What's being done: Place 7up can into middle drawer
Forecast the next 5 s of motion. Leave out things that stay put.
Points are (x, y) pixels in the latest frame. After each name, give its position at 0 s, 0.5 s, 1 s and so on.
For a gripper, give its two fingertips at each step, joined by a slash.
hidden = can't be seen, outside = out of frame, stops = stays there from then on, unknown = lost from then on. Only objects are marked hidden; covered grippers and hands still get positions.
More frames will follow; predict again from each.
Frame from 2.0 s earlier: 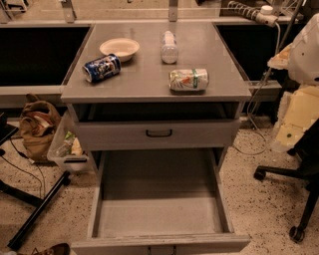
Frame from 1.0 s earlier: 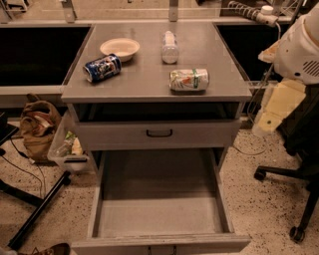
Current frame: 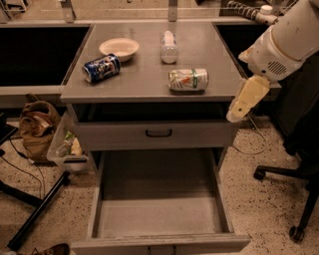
white and green 7up can: (189, 80) (189, 80) (189, 80) (189, 80) (189, 80) (189, 80) (189, 80) (191, 79) (197, 80) (190, 112) (183, 132)
robot gripper: (232, 119)/(240, 57) (224, 110)/(235, 51) (211, 100)/(224, 46) (198, 96)/(211, 48) (188, 96)/(200, 52) (186, 96)/(196, 59) (185, 93)/(191, 67) (191, 92)/(195, 70) (199, 95)/(203, 72) (189, 126)/(195, 104) (182, 147)/(189, 125)

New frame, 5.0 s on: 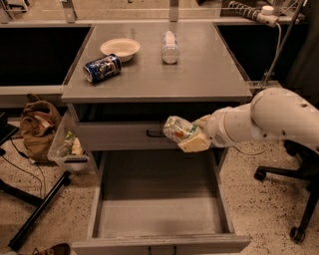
white and green 7up can: (183, 132) (176, 146) (164, 161) (155, 172) (157, 172) (162, 173) (157, 180) (156, 185) (154, 189) (153, 193) (152, 198)
robot gripper: (182, 147)/(189, 125) (175, 160)/(183, 137) (163, 175)/(171, 153) (154, 185)/(161, 164) (155, 185)/(162, 164) (158, 185)/(167, 169) (153, 191)/(162, 176) (152, 195)/(161, 181) (151, 200)/(160, 185) (150, 204)/(159, 190) (149, 208)/(158, 194)

